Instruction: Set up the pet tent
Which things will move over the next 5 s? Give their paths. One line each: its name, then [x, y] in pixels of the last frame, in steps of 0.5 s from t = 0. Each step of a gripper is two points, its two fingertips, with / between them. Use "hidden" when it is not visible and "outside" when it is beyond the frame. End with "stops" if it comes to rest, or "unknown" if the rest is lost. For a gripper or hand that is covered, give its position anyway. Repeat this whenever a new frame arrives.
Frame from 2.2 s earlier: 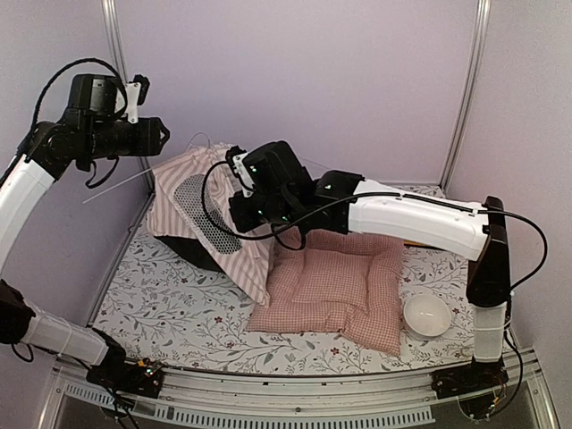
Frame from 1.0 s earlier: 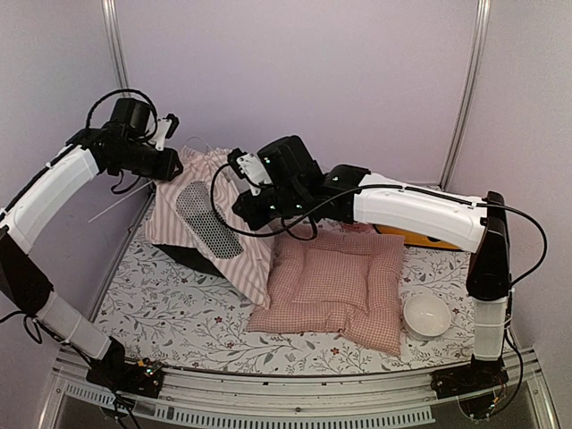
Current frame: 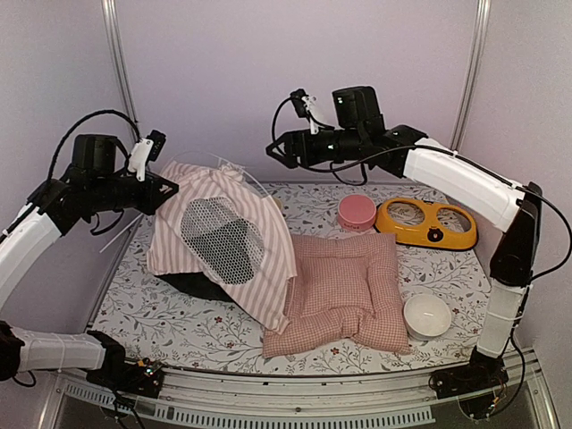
pink striped pet tent: [222, 240] [223, 243] [223, 243] [221, 238] [214, 226] [207, 214] [204, 210] stops
thin white tent pole with black tip: [213, 172] [213, 172] [213, 172] [214, 166] [218, 150] [222, 134] [225, 128] [228, 129] stops
robot's left gripper: [174, 187]/[175, 187] [168, 182]/[168, 183] [170, 183]/[170, 183] [168, 180]/[169, 181] [139, 165]/[140, 165] [125, 155]/[126, 156] [122, 169]/[122, 169] [120, 169]/[120, 169] [125, 169]/[125, 169] [129, 164]/[129, 164] [128, 162]/[128, 162]
robot's right gripper: [266, 153]/[287, 148] [266, 150]/[280, 150] [252, 176]/[264, 179] [242, 176]/[244, 178] [246, 148]/[247, 148] [246, 133]/[247, 133] [265, 140]/[265, 140] [287, 147]/[301, 148] [306, 150]/[326, 145] [302, 162]/[322, 145] [305, 150]/[308, 148]

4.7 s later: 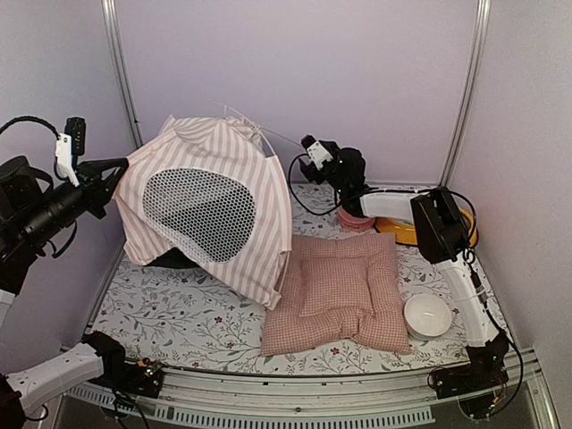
pink striped pet tent: [207, 206] [205, 209] [205, 205] [208, 190] [232, 196] [256, 220] [271, 238] [268, 245] [265, 251] stops
thin white tent pole with black tip: [232, 123] [230, 128] [230, 120] [235, 94] [261, 98] [282, 129] [295, 154] [294, 169] [293, 181] stops
robot's left gripper: [128, 162]/[128, 162] [128, 163]/[128, 163] [114, 160]/[114, 160] [88, 143]/[88, 143] [152, 166]/[152, 166] [188, 194]/[188, 194] [188, 195]/[188, 195] [187, 190]/[193, 194] [179, 170]/[188, 174] [219, 170]/[229, 177] [252, 162]/[261, 170]
robot's right gripper: [301, 159]/[321, 142] [307, 148]/[307, 147] [301, 133]/[301, 133] [308, 89]/[308, 89] [370, 117]/[371, 117] [361, 148]/[381, 128] [352, 157]/[375, 142] [347, 164]/[365, 158] [344, 186]/[358, 185] [347, 197]/[361, 204] [353, 191]/[364, 204]

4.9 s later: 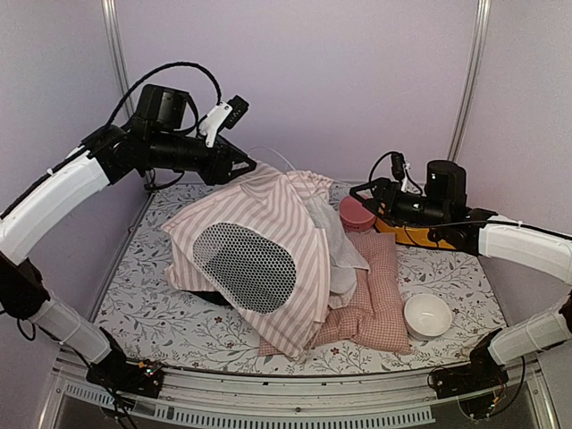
pink striped pet tent: [265, 252] [265, 253] [265, 253] [263, 260] [261, 267] [259, 272] [257, 271] [257, 269] [259, 265] [260, 263] [263, 259]
thin white tent pole with black tip: [293, 181] [293, 181] [293, 181] [299, 183] [305, 185] [305, 186] [300, 183] [296, 177] [291, 168] [287, 164] [291, 159]
robot's left gripper: [246, 159]/[254, 167] [262, 167]/[270, 175] [273, 172]/[281, 182] [276, 173]/[282, 180] [276, 176]/[282, 182] [258, 188]/[266, 197] [265, 196]/[272, 204] [268, 185]/[275, 191] [271, 182]/[275, 187] [268, 183]/[270, 184] [266, 182]/[267, 183]
robot's right gripper: [350, 193]/[362, 204] [356, 182]/[365, 200] [364, 179]/[370, 198] [361, 178]/[362, 181] [361, 166]/[361, 166] [356, 161]/[356, 161] [353, 156]/[353, 157] [345, 141]/[345, 141] [331, 129]/[331, 129] [320, 120]/[320, 120] [311, 116]/[311, 117]

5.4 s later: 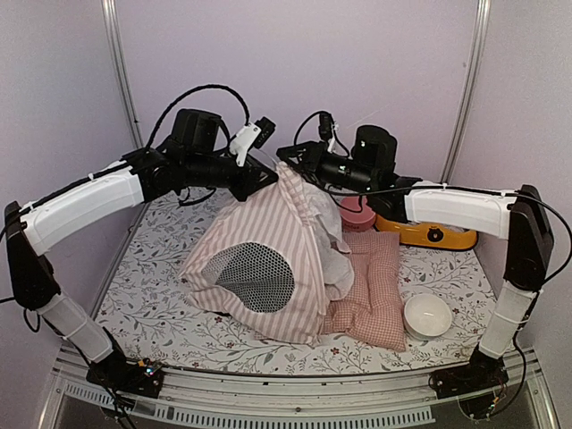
pink striped pet tent: [267, 255] [266, 255] [267, 252] [268, 251] [269, 251] [271, 248] [281, 244] [292, 243] [299, 241] stops
thin white tent pole with black tip: [308, 150] [308, 150] [309, 148] [309, 149] [308, 151] [312, 151] [325, 155] [333, 159] [338, 159] stops
robot's left gripper: [275, 175]/[276, 176] [279, 174]/[279, 175] [279, 171]/[280, 172] [279, 173]/[280, 173] [269, 175]/[279, 183] [220, 198]/[233, 207] [200, 229]/[213, 235] [213, 248]/[223, 253] [227, 256]/[228, 257] [217, 258]/[222, 261] [221, 262]/[221, 262]
robot's right gripper: [275, 156]/[278, 160] [287, 161]/[292, 169] [298, 158]/[303, 167] [302, 145]/[304, 151] [305, 142]/[305, 143] [313, 141]/[313, 142] [333, 142]/[333, 142] [338, 146]/[338, 147] [342, 147]/[343, 148] [347, 147]/[347, 147] [349, 148]/[349, 149]

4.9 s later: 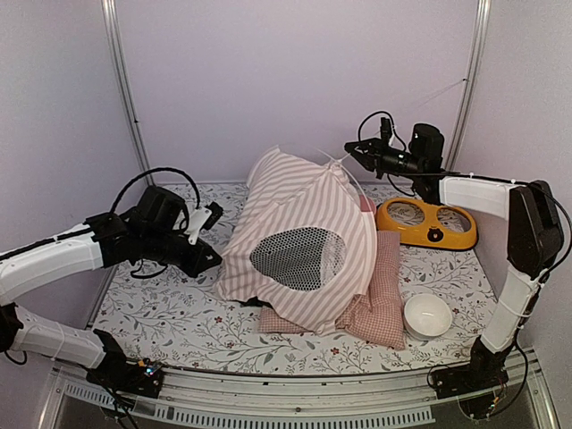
pink striped pet tent: [300, 241] [306, 243] [306, 240] [300, 248] [308, 244] [309, 245] [309, 245] [309, 245] [310, 245] [312, 245] [316, 240]
thin white tent pole with black tip: [340, 161] [343, 165] [340, 153] [326, 153] [344, 160] [345, 161] [345, 162] [345, 162] [347, 163] [348, 163] [355, 163]
robot's left gripper: [219, 260]/[219, 260] [231, 273]/[231, 274] [232, 269]/[232, 269] [239, 237]/[244, 242] [226, 279]/[231, 282] [236, 279]/[240, 281] [238, 282]/[243, 284] [240, 284]/[243, 285] [242, 285]/[242, 285] [244, 286]/[244, 286] [240, 292]/[240, 292]
robot's right gripper: [348, 147]/[348, 147] [351, 151]/[351, 151] [341, 138]/[341, 138] [319, 147]/[319, 147] [343, 151]/[343, 151] [344, 154]/[344, 154] [344, 154]/[345, 154] [344, 154]/[345, 154] [346, 154]/[346, 154] [348, 155]/[349, 155] [356, 153]/[356, 153]

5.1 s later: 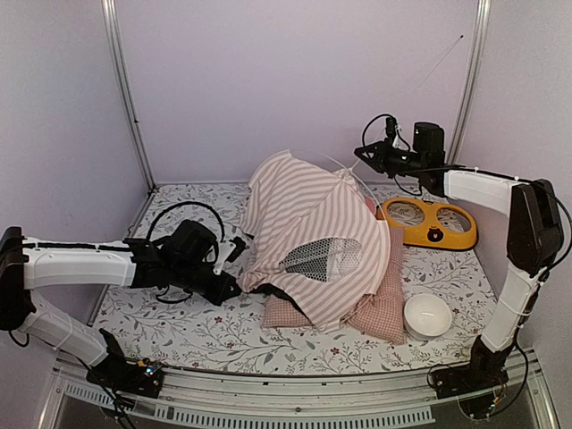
robot's left gripper: [240, 292]/[240, 292] [244, 272]/[251, 276] [249, 268]/[255, 272] [252, 269]/[254, 270] [253, 269]/[254, 269] [256, 268]/[256, 268] [260, 273]/[260, 274] [253, 288]/[254, 288] [265, 298]/[265, 298] [250, 308]/[254, 309] [256, 281]/[265, 285]
robot's right gripper: [358, 152]/[358, 152] [358, 151]/[358, 151] [357, 150]/[357, 150] [357, 150]/[357, 150] [361, 150]/[361, 150] [365, 150]/[365, 150] [367, 150]/[368, 151] [350, 143]/[350, 143] [351, 143]/[351, 143] [369, 153]/[369, 154] [370, 156]/[370, 156]

